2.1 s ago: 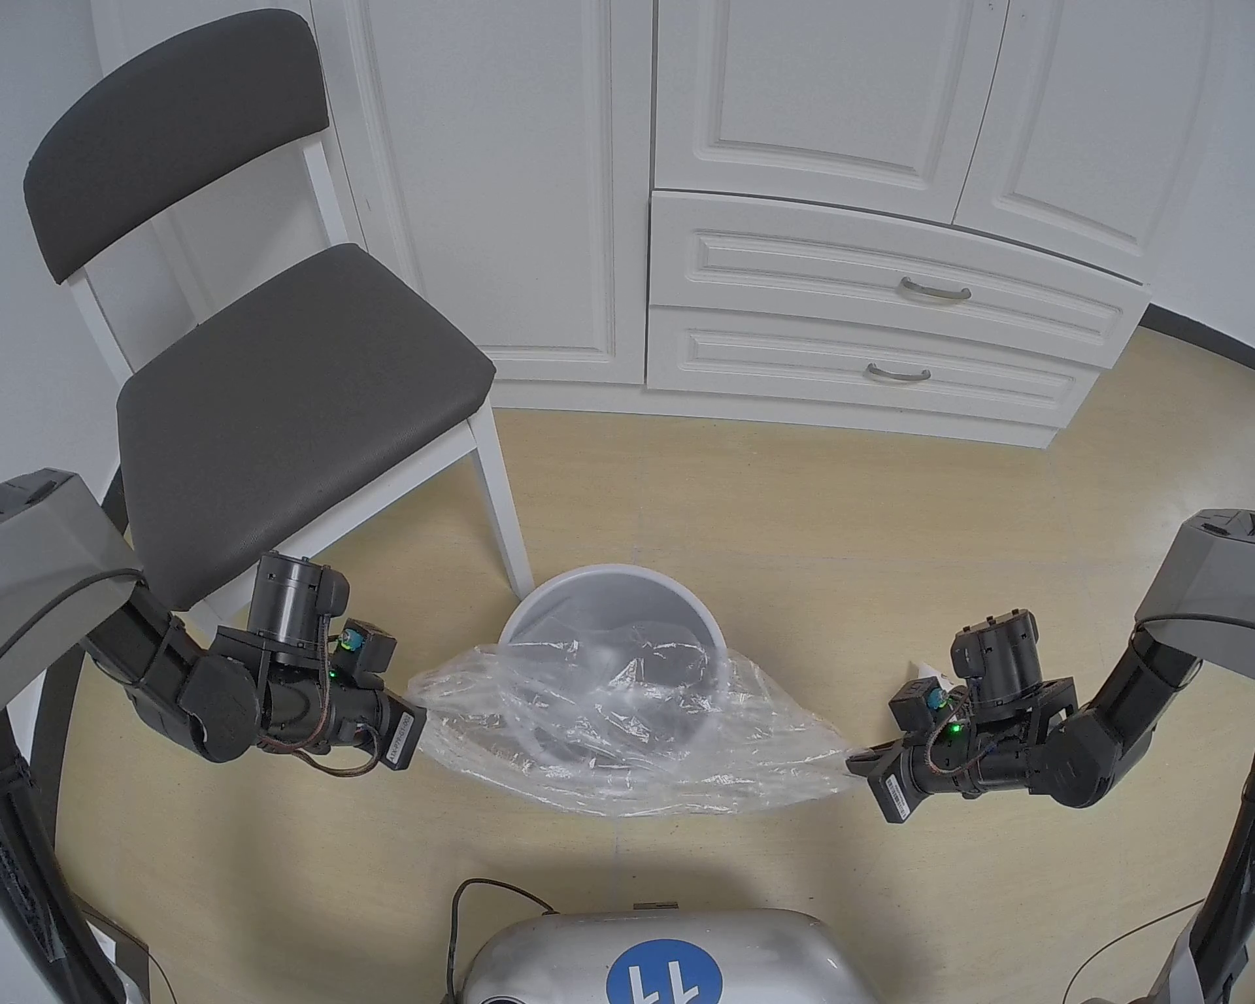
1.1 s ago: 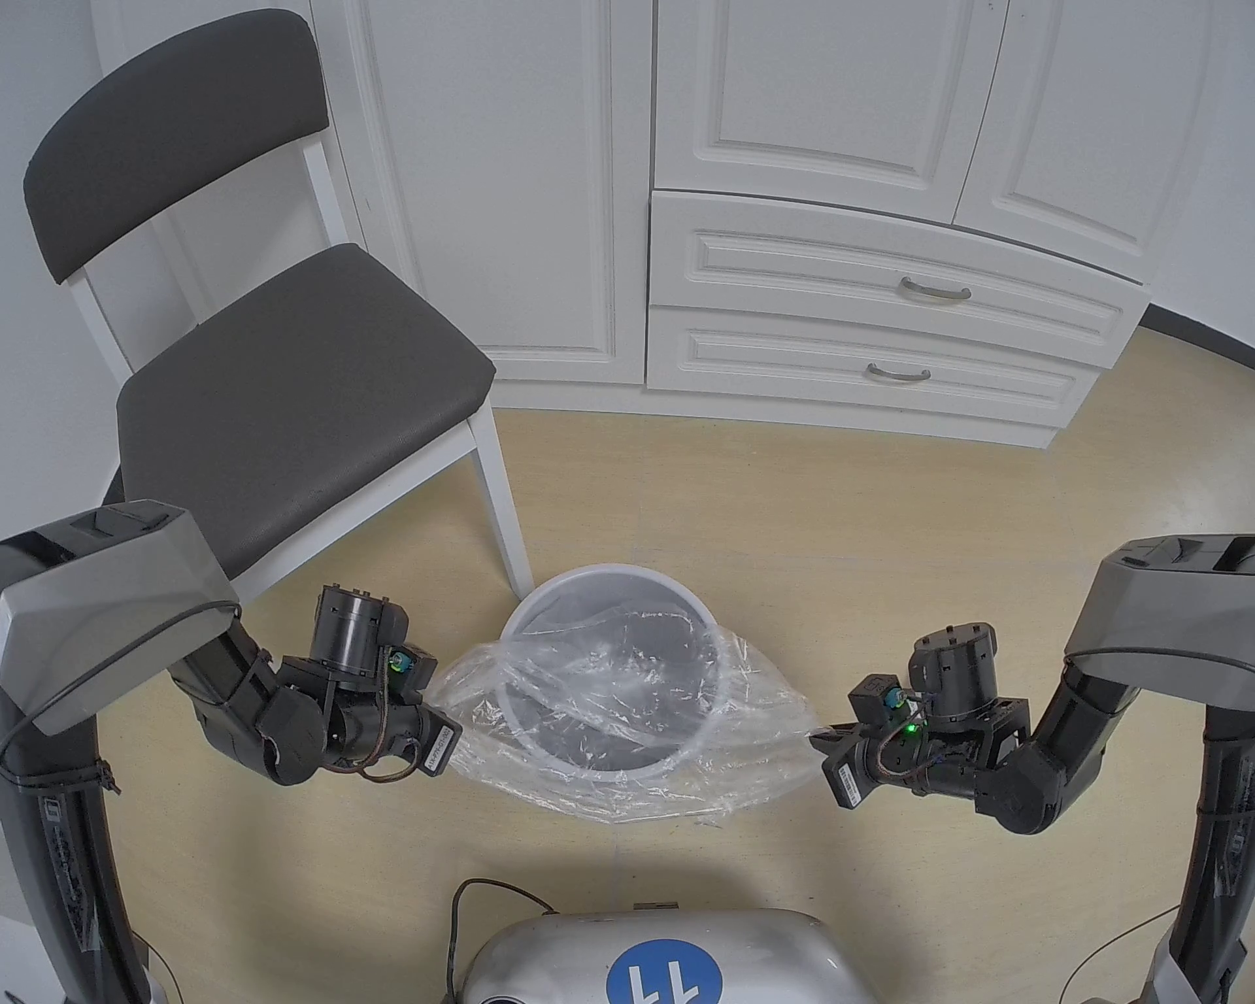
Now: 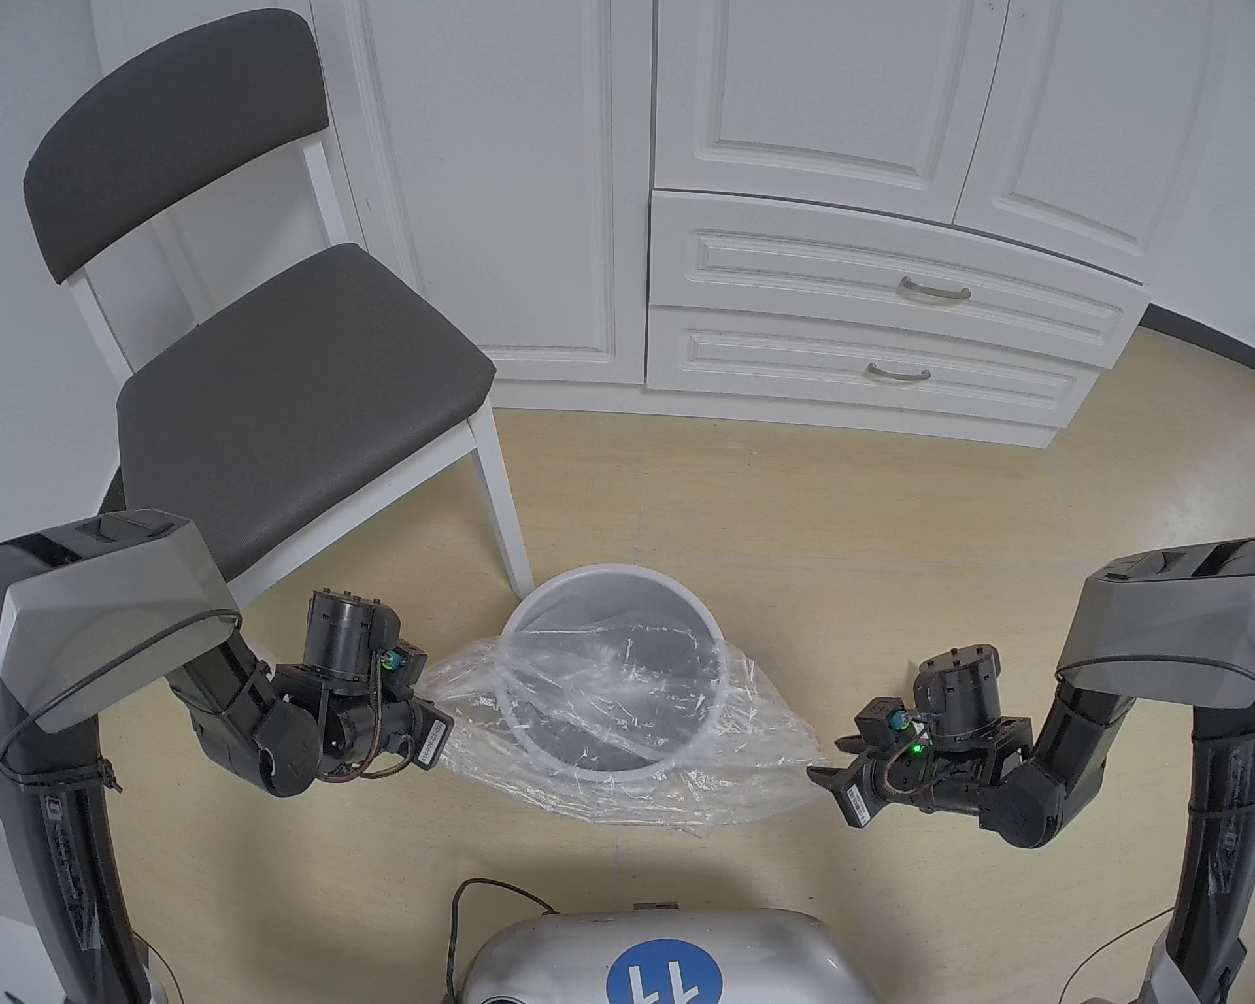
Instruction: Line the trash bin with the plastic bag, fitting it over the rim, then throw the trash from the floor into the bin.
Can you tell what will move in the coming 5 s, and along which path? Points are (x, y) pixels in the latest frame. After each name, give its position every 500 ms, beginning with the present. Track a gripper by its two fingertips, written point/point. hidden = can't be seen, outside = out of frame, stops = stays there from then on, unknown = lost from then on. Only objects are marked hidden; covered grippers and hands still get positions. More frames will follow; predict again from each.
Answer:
clear plastic bag: (624, 726) (630, 727) (627, 730) (624, 733) (617, 727) (611, 721) (611, 720) (607, 715) (604, 703) (601, 690) (600, 678)
robot's left gripper: (425, 701)/(429, 704) (423, 696)/(427, 699) (415, 697)/(419, 699) (424, 681)/(429, 684) (440, 656)/(444, 658) (441, 650)/(447, 652) (403, 635)/(488, 669) (403, 630)/(489, 663) (406, 638)/(492, 672) (411, 623)/(497, 657) (414, 625)/(501, 660)
robot's right gripper: (814, 769)/(838, 746) (825, 770)/(867, 705) (881, 745)/(903, 684) (809, 690)/(872, 640) (634, 701)/(731, 653) (615, 779)/(704, 722) (605, 764)/(695, 713) (632, 728)/(661, 713) (639, 600)/(644, 599) (631, 530)/(636, 528) (638, 578)/(643, 577)

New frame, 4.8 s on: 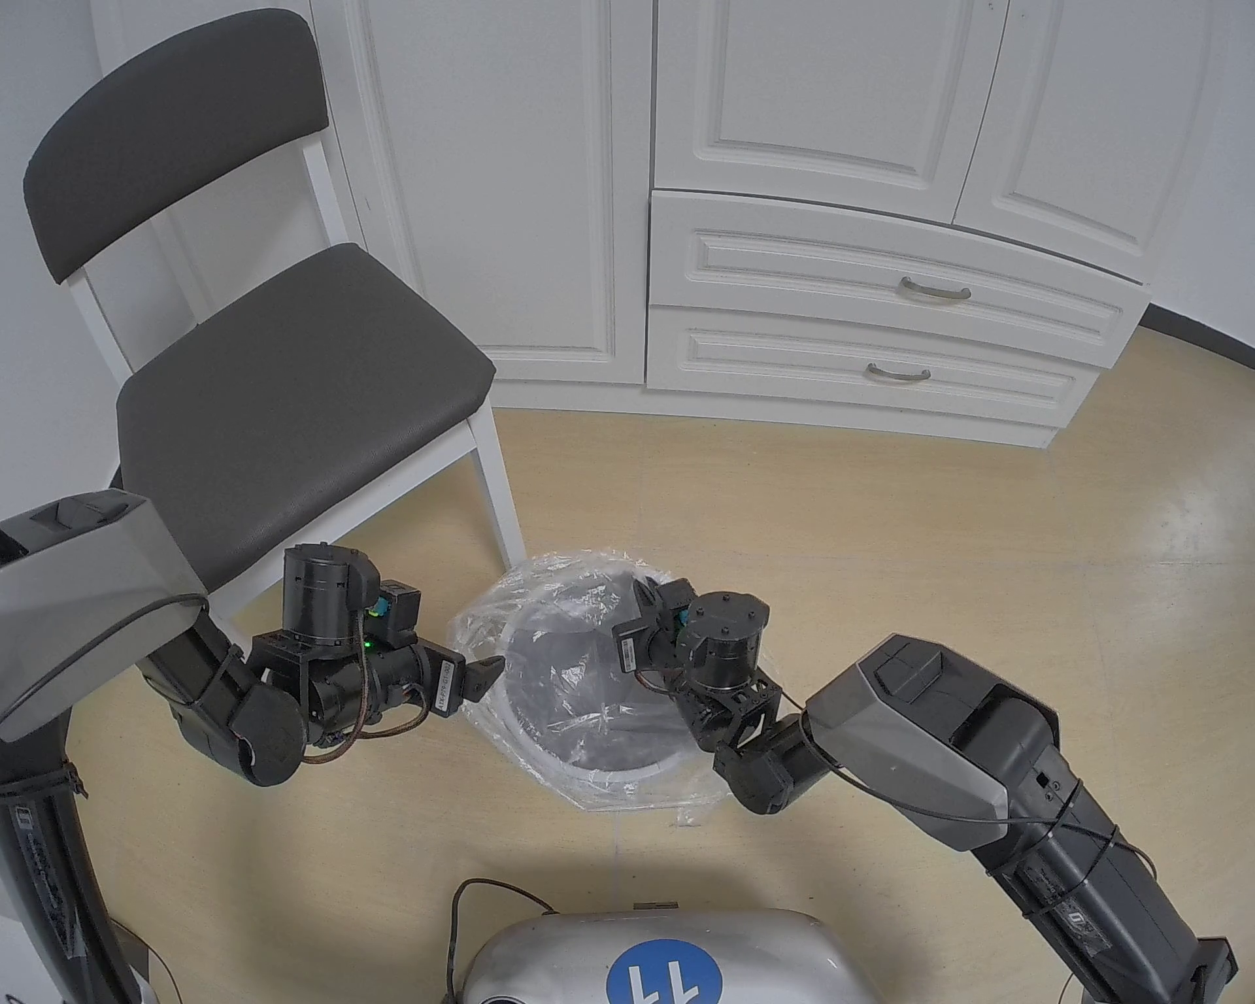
clear plastic bag: (600, 682) (600, 673) (610, 661) stops
robot's left gripper: (413, 625)/(499, 659) (415, 619)/(502, 653) (414, 607)/(501, 640) (415, 609)/(503, 643) (419, 606)/(507, 640) (446, 622)/(536, 638) (452, 606)/(544, 603) (435, 592)/(522, 580) (433, 582)/(513, 558) (440, 593)/(525, 579) (429, 540)/(517, 556)
robot's right gripper: (639, 584)/(644, 582) (631, 547)/(635, 545) (650, 509)/(655, 508) (605, 496)/(695, 473) (645, 575)/(733, 543) (728, 640)/(817, 620) (722, 622)/(809, 620) (740, 627)/(821, 630) (747, 606)/(820, 623) (757, 575)/(826, 600) (751, 580)/(837, 579)

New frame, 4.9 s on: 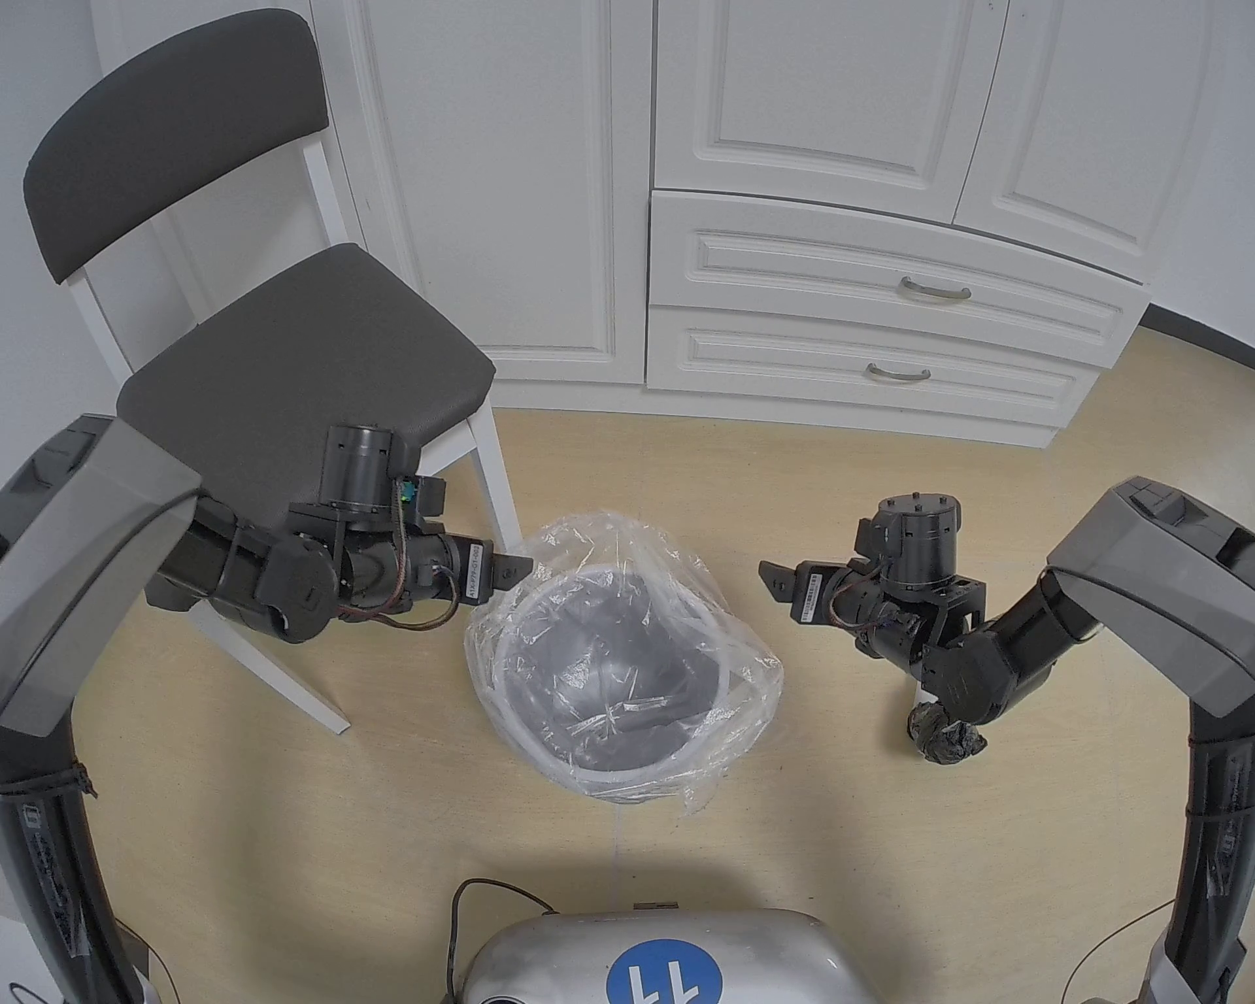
robot's left gripper: (439, 548)/(527, 563) (417, 537)/(506, 553) (428, 550)/(514, 566) (433, 556)/(519, 572) (429, 566)/(513, 580) (430, 572)/(511, 581) (433, 568)/(512, 567) (432, 585)/(510, 583) (411, 589)/(490, 588) (426, 608)/(507, 627) (462, 642)/(549, 675)
robot's right gripper: (765, 568)/(848, 573) (713, 655)/(804, 631) (732, 664)/(819, 643) (778, 649)/(861, 631) (746, 623)/(831, 607) (722, 622)/(808, 609) (720, 609)/(802, 607) (733, 608)/(811, 609) (740, 608)/(818, 610) (740, 633)/(824, 618) (737, 712)/(819, 674)

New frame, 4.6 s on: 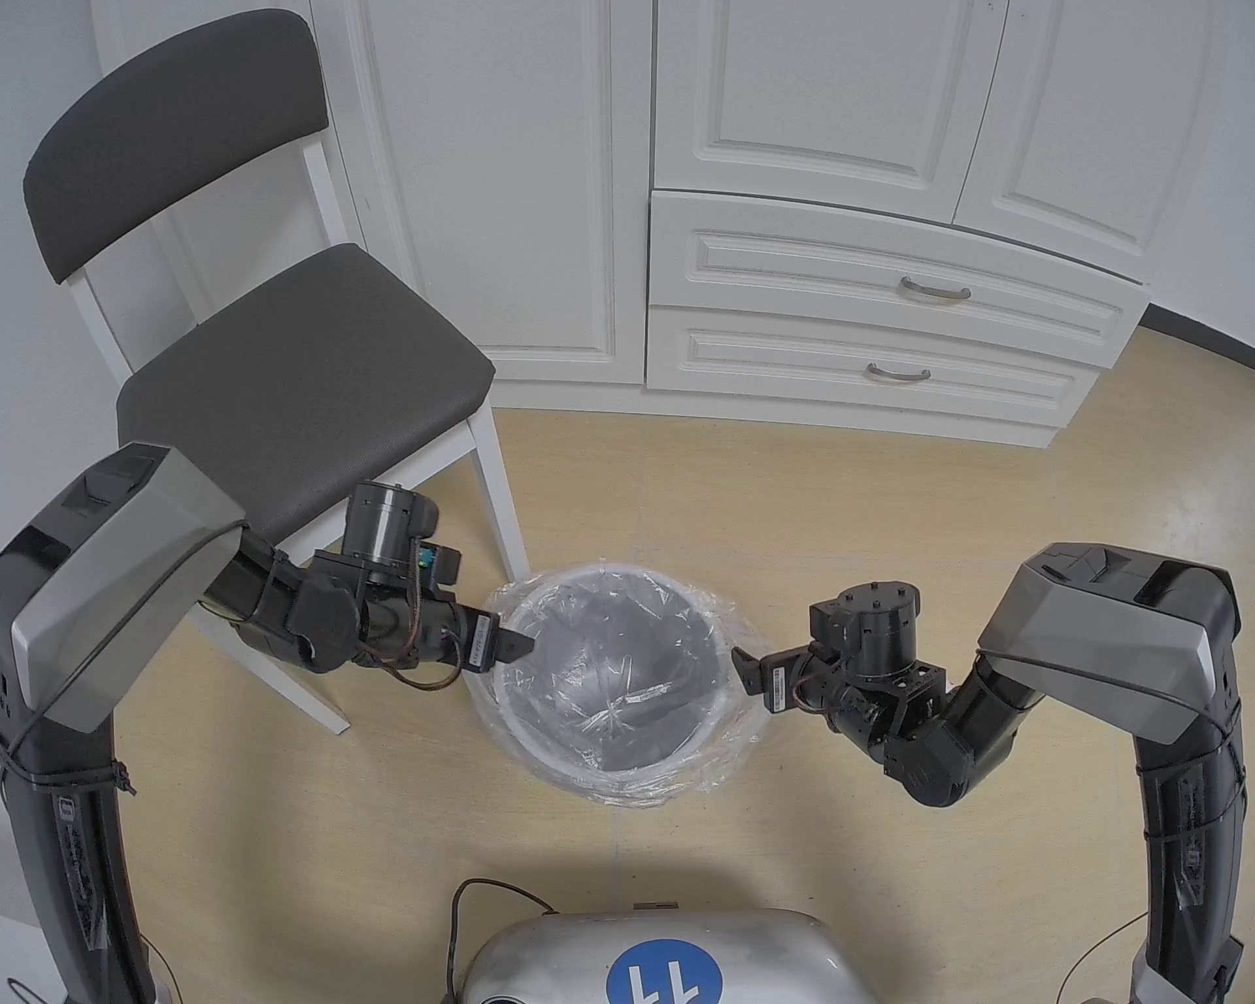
clear plastic bag: (618, 682) (613, 681) (608, 679) (601, 684) (594, 694) stops
round white trash bin: (612, 676) (604, 675) (597, 673) (593, 678) (590, 688) stops
robot's left gripper: (445, 619)/(526, 642) (459, 644)/(547, 678) (454, 645)/(540, 684) (449, 634)/(538, 672) (454, 643)/(541, 681) (443, 650)/(528, 694) (405, 643)/(488, 690) (393, 658)/(469, 714) (398, 670)/(468, 724) (402, 675)/(471, 713) (410, 688)/(479, 719)
robot's right gripper: (740, 652)/(825, 630) (730, 725)/(812, 685) (640, 764)/(727, 730) (562, 784)/(649, 757) (566, 823)/(653, 783) (577, 792)/(669, 746) (594, 759)/(688, 713) stops

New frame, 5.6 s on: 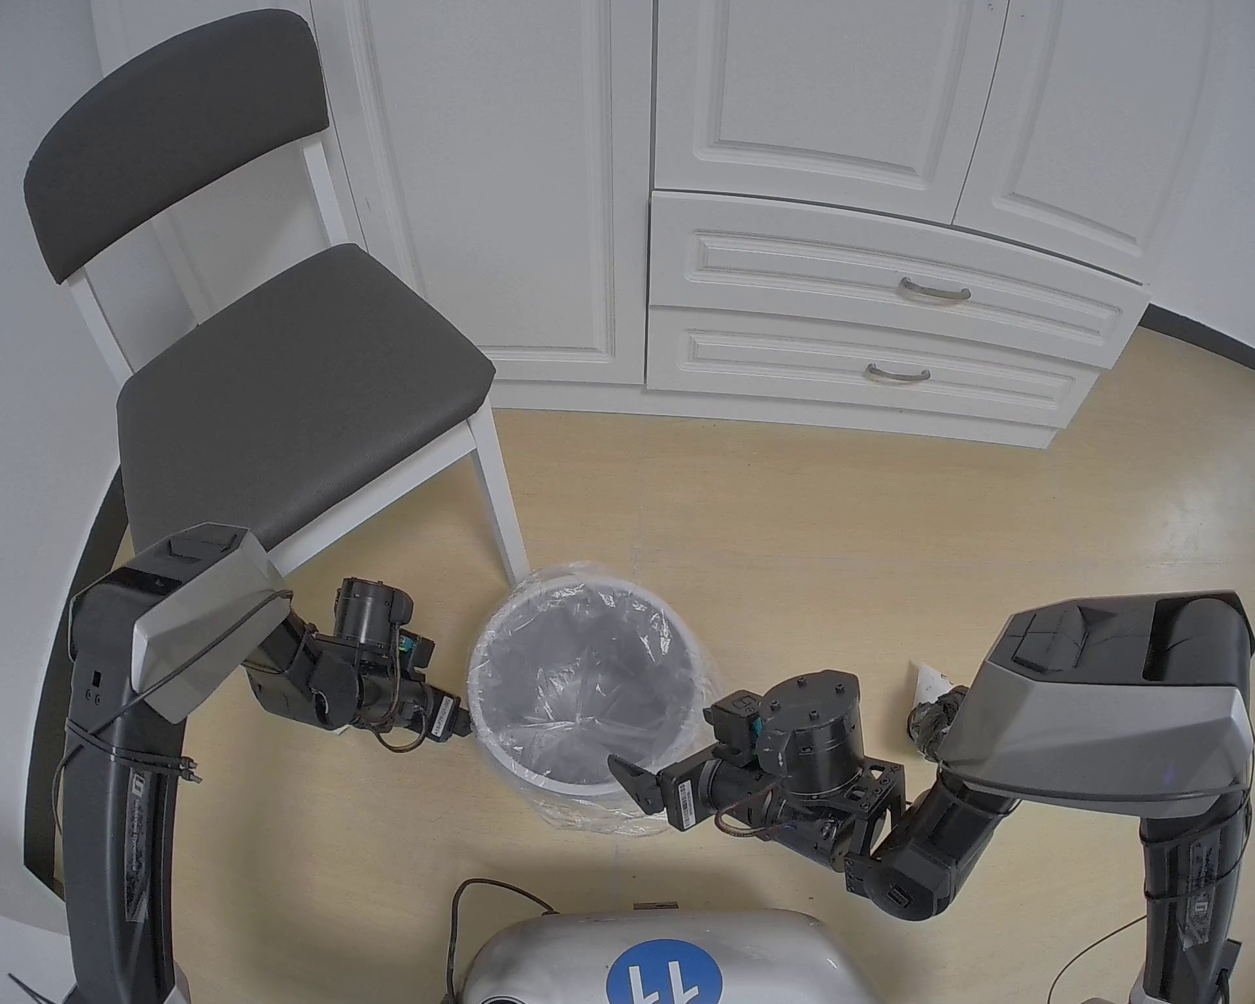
robot's left gripper: (409, 686)/(478, 718) (392, 658)/(464, 689) (388, 632)/(461, 652) (416, 663)/(490, 681) (407, 661)/(482, 679) (396, 644)/(472, 661) (386, 626)/(463, 642) (382, 615)/(459, 631) stops
robot's right gripper: (615, 759)/(705, 715) (640, 741)/(730, 695) (655, 764)/(742, 711) (658, 841)/(735, 776) (658, 794)/(737, 745) (686, 762)/(765, 723) (715, 740)/(792, 710) (727, 711)/(804, 694) (715, 667)/(790, 678) (718, 684)/(793, 695) (729, 634)/(803, 656)

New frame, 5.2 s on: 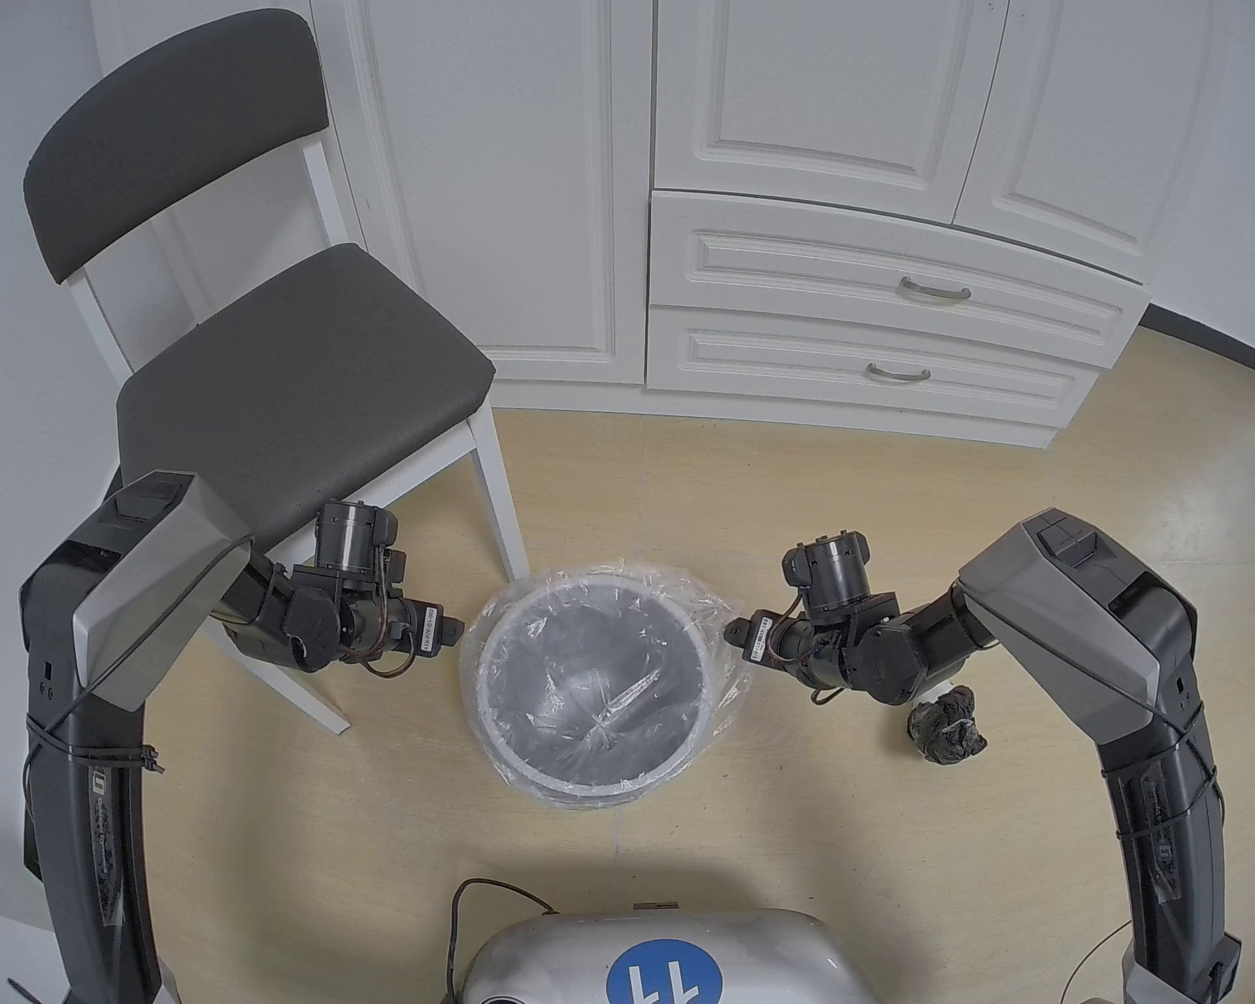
robot's left gripper: (380, 609)/(458, 625) (379, 609)/(457, 625) (377, 606)/(456, 622) (374, 623)/(453, 650) (368, 649)/(445, 688) (394, 641)/(470, 676) (402, 668)/(475, 688) (395, 688)/(467, 717) (406, 683)/(465, 729) (429, 671)/(496, 703) (408, 653)/(482, 670)
robot's right gripper: (729, 633)/(804, 655) (761, 669)/(838, 670) (723, 637)/(797, 651) (714, 657)/(788, 670) (706, 671)/(780, 679) (715, 685)/(790, 690) (717, 682)/(792, 687) (722, 696)/(798, 697) (723, 743)/(801, 729) (719, 749)/(798, 733) (717, 755)/(795, 738)

